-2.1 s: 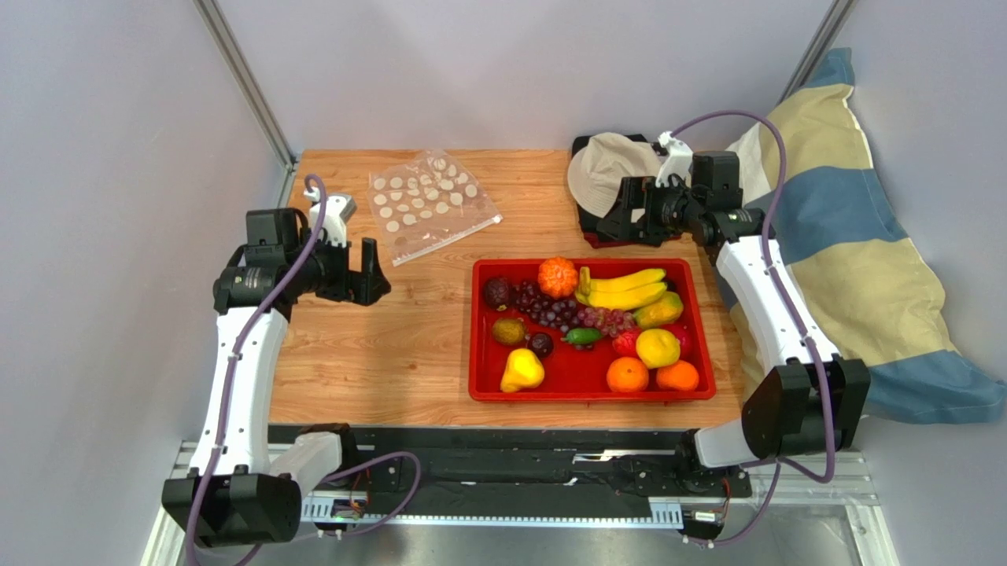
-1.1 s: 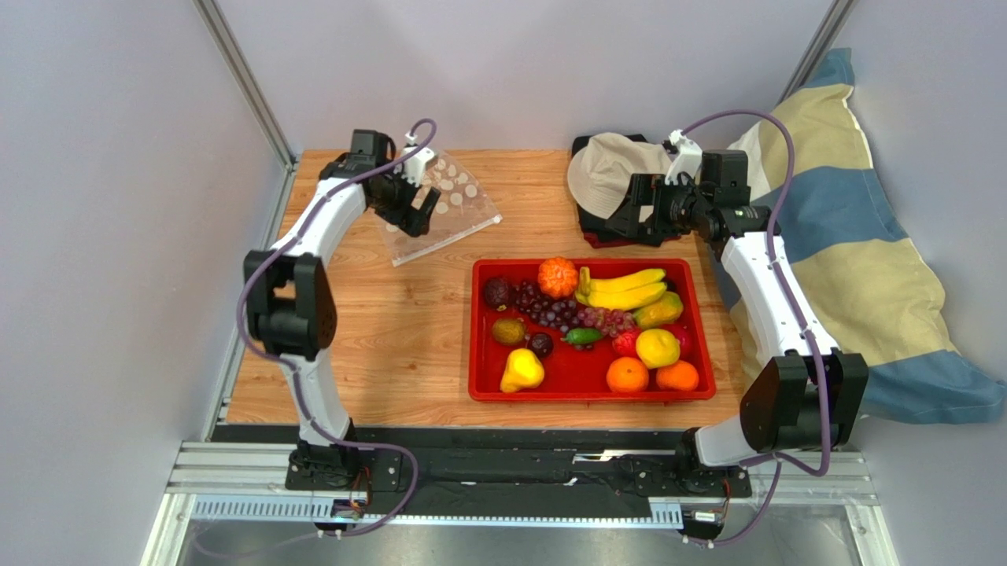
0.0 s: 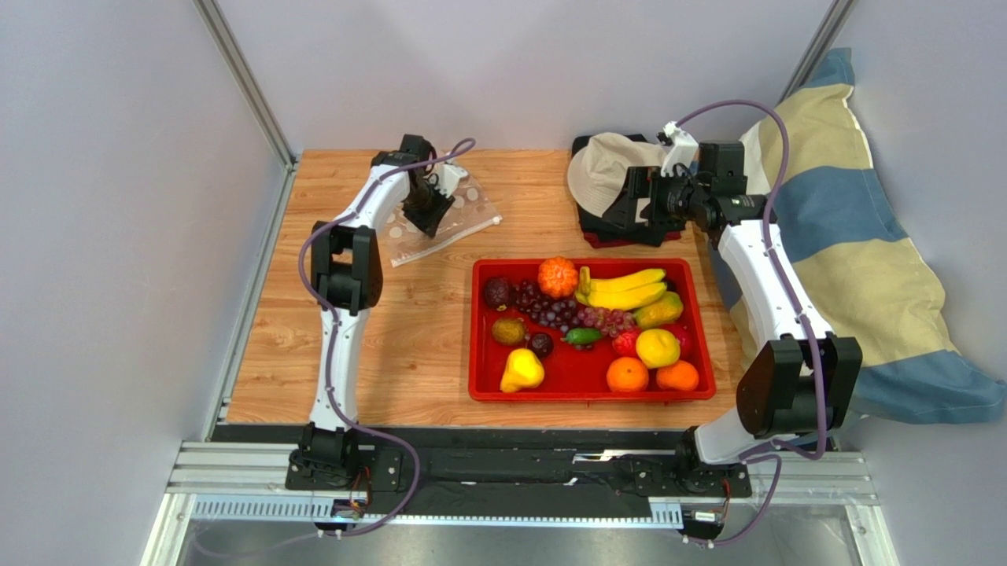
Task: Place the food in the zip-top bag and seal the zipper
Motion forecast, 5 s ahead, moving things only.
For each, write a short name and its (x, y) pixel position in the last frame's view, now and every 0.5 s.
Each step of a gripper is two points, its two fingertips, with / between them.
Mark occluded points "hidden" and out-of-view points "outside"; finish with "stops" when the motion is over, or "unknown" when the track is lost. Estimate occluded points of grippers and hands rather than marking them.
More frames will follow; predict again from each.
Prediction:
clear dotted zip-top bag: (430, 204) (425, 219) (412, 223) (427, 238) (428, 239) (428, 243) (426, 250) (425, 253) (423, 255) (429, 242) (435, 242)
robot's left gripper: (429, 232)/(434, 236) (428, 242)/(428, 242) (415, 221)/(415, 221) (423, 237)/(423, 237) (423, 241)/(423, 241) (424, 242)/(424, 242) (425, 246)/(425, 246) (425, 242)/(425, 242) (424, 241)/(424, 241) (424, 241)/(424, 241) (410, 243)/(422, 244)
robot's right gripper: (604, 217)/(639, 214) (566, 219)/(595, 216) (503, 207)/(522, 209) (460, 217)/(470, 221) (453, 206)/(458, 209) (452, 207)/(455, 208) (452, 206)/(452, 206) (451, 209)/(451, 209) (448, 212)/(450, 213) (442, 216)/(444, 217) (440, 218)/(440, 218)

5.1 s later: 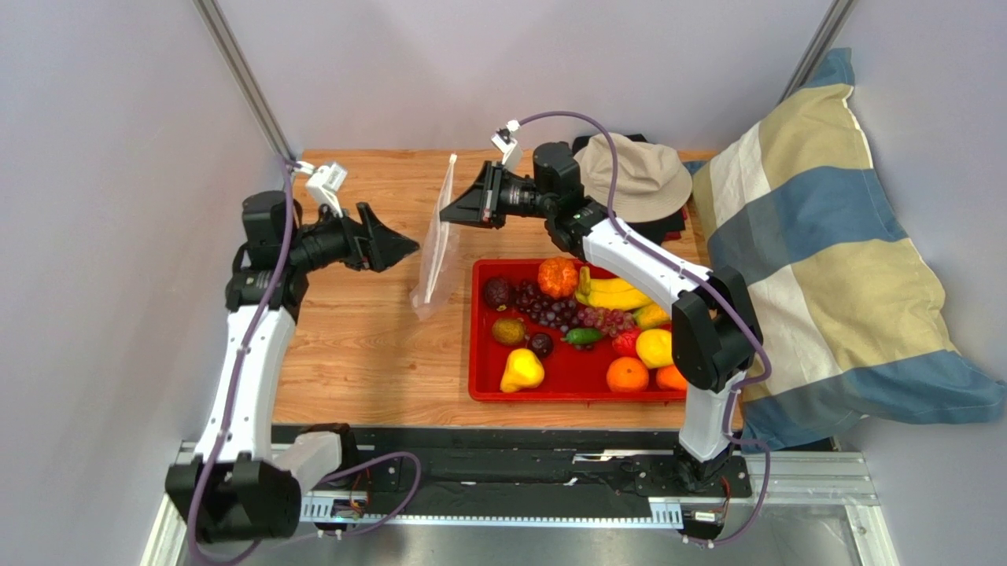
clear dotted zip-top bag: (436, 242) (417, 259) (423, 270) (417, 276) (414, 300) (434, 320) (441, 311) (435, 308) (430, 308) (427, 310) (426, 315)
yellow banana bunch: (622, 288) (622, 288) (622, 288) (622, 288) (622, 288) (622, 288) (622, 288) (622, 288) (622, 284) (580, 264) (490, 275)
small orange pumpkin: (557, 277) (557, 277) (557, 277) (557, 277) (557, 277) (557, 277) (557, 277) (557, 277) (556, 276) (572, 282) (593, 291)
robot's left gripper: (393, 239)/(418, 243) (379, 237)/(414, 244) (368, 242)/(386, 245) (391, 249)/(391, 249) (376, 289)/(376, 289) (408, 297)/(408, 297) (428, 290)/(428, 290) (429, 288)/(429, 288) (428, 289)/(428, 289) (430, 293)/(430, 293) (436, 299)/(436, 299)
robot's right gripper: (438, 217)/(438, 217) (410, 236)/(410, 236) (413, 244)/(413, 244) (407, 252)/(407, 252) (467, 279)/(467, 279) (491, 295)/(494, 293) (531, 277)/(553, 256) (579, 286)/(597, 278) (581, 286)/(583, 286) (589, 262)/(590, 262) (492, 307)/(491, 305)

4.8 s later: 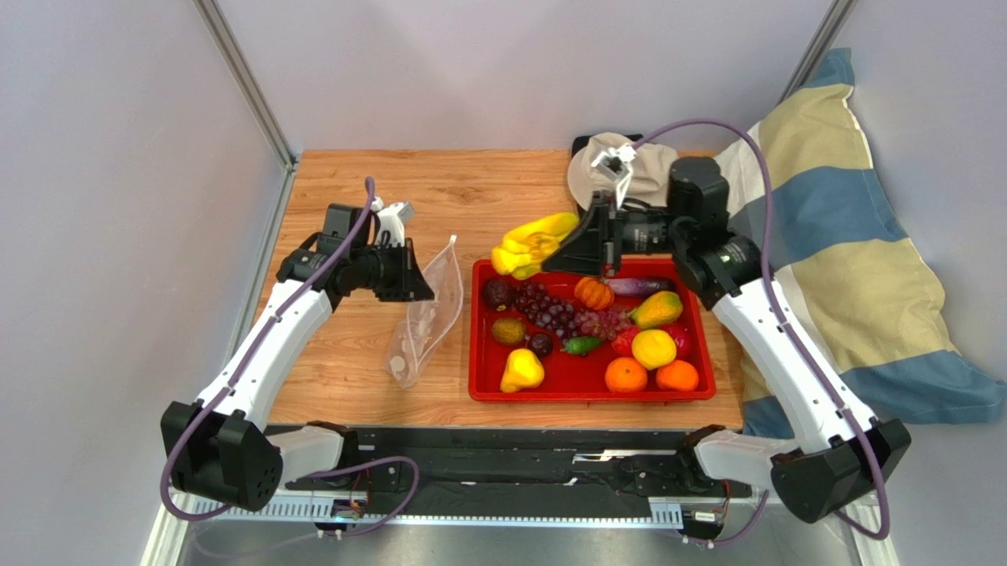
clear dotted zip-top bag: (426, 313) (425, 318) (427, 325) (445, 327) (449, 327) (448, 327) (448, 331) (438, 338) (439, 335) (451, 332) (453, 322)
yellow banana bunch: (533, 245) (438, 311) (441, 336) (451, 319) (454, 318) (454, 322) (454, 328) (453, 329) (452, 330) stops
robot's left gripper: (433, 295)/(433, 295) (435, 302)/(435, 302) (438, 310)/(438, 310) (440, 311)/(440, 311) (448, 319)/(448, 319) (448, 315)/(448, 315) (442, 320)/(442, 320) (451, 332)/(451, 332) (456, 328)/(456, 328) (453, 306)/(453, 306) (452, 303)/(452, 303)
robot's right gripper: (541, 265)/(541, 263) (472, 335)/(471, 333) (467, 361)/(466, 359) (469, 326)/(468, 325) (477, 348)/(475, 346) (474, 355)/(472, 353) (473, 341)/(472, 340) (473, 343)/(471, 341) (472, 350)/(471, 348) (464, 344)/(466, 316) (490, 292)/(507, 278)

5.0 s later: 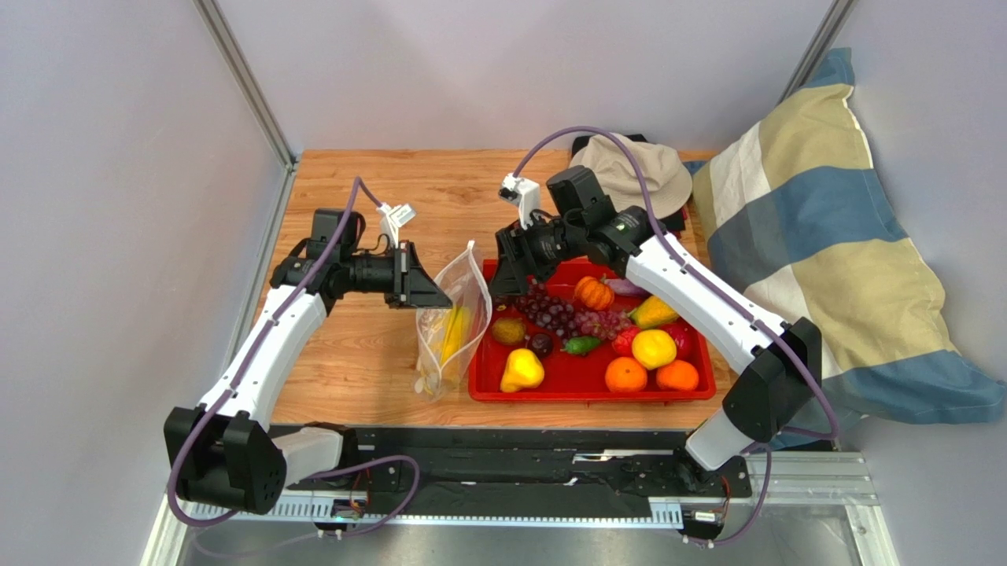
clear dotted zip-top bag: (453, 322) (446, 320) (437, 311) (450, 304) stops
small orange pumpkin: (593, 291) (593, 291) (593, 291) (593, 291) (593, 291) (593, 291) (592, 289) (537, 222) (448, 261) (444, 319) (444, 322)
robot's left gripper: (452, 303)/(452, 303) (439, 302)/(439, 302) (413, 303)/(413, 303) (414, 299)/(414, 299) (439, 288)/(439, 288) stops
robot's right gripper: (490, 292)/(507, 278) (470, 299)/(470, 299) (457, 290)/(457, 290) (492, 265)/(494, 262) (558, 278)/(582, 258) (577, 295)/(604, 273) (583, 298)/(599, 286) (536, 227)/(548, 218) (456, 261)/(465, 250) (469, 277)/(489, 249) (546, 291)/(571, 267)

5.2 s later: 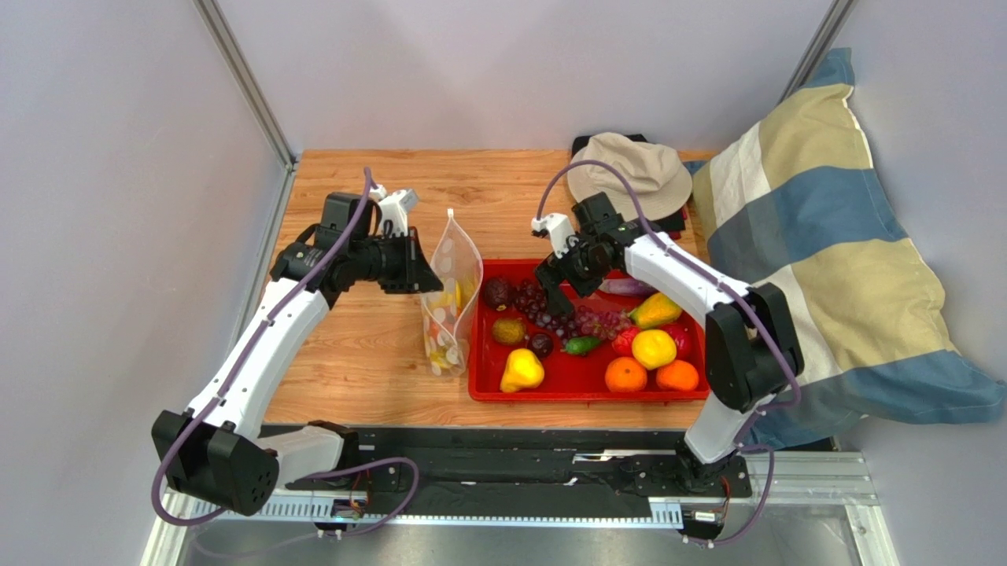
clear dotted zip-top bag: (452, 296) (451, 296) (450, 296) (450, 296) (451, 299) (453, 309) (451, 309) (447, 313) stops
yellow banana bunch: (447, 324) (447, 324) (447, 324) (447, 324) (447, 324) (445, 328) (443, 332) (429, 342) stops
small orange pumpkin: (444, 322) (444, 322) (444, 322) (444, 322) (444, 323) (444, 327) (442, 328) (429, 332) stops
dark purple grape bunch: (546, 308) (547, 306) (547, 281) (519, 206) (449, 214) (466, 262) (455, 270) (448, 291) stops
yellow pear: (522, 371) (522, 371) (522, 371) (522, 371) (522, 371) (522, 371) (522, 371) (522, 371) (522, 371) (523, 369) (523, 344)
robot's right gripper: (550, 313)/(573, 288) (536, 324)/(552, 305) (549, 283)/(550, 283) (516, 197)/(517, 197) (445, 233)/(446, 232) (468, 279)/(468, 279) (457, 296)/(471, 274) (507, 272)/(528, 239) (537, 361)/(551, 331) (520, 379)/(532, 350) (540, 361)/(548, 341)

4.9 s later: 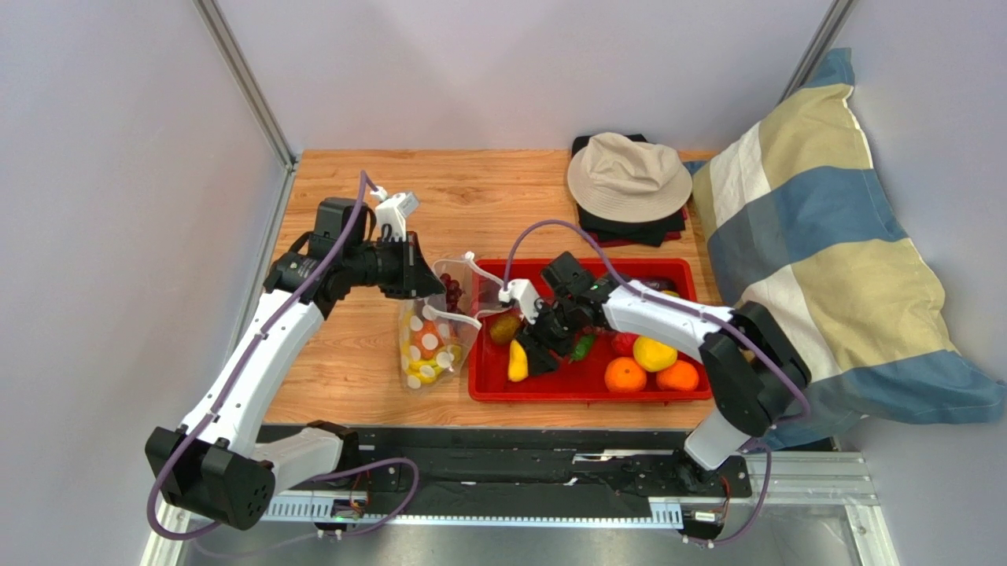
clear dotted zip-top bag: (445, 318) (446, 318) (446, 320) (446, 320) (448, 320) (452, 309) (455, 288) (453, 287) (446, 283) stops
yellow banana bunch: (426, 344) (426, 344) (426, 345) (426, 346) (428, 347) (438, 340) (451, 323) stops
small orange pumpkin: (428, 335) (428, 335) (428, 336) (429, 338) (431, 341) (437, 330) (445, 303) stops
dark purple grape bunch: (448, 294) (448, 294) (448, 296) (449, 299) (451, 301) (452, 291) (453, 271) (451, 271) (443, 270) stops
yellow pear: (524, 360) (521, 276) (482, 279) (463, 302) (462, 310) (461, 301) (463, 286) (466, 283) (457, 278) stops
robot's left gripper: (445, 289)/(445, 289) (446, 290)/(446, 290) (448, 291)/(448, 291) (449, 290)/(449, 290) (449, 289)/(449, 289) (442, 289)/(442, 289) (428, 285)/(428, 285) stops
robot's right gripper: (532, 372)/(539, 353) (542, 308)/(554, 287) (482, 292)/(492, 270) (497, 290)/(516, 265) (503, 293)/(520, 285) (502, 289)/(502, 289) (490, 267)/(490, 267) (523, 271)/(545, 266) (505, 286)/(529, 288) (488, 290)/(509, 292) (509, 259)/(517, 259)

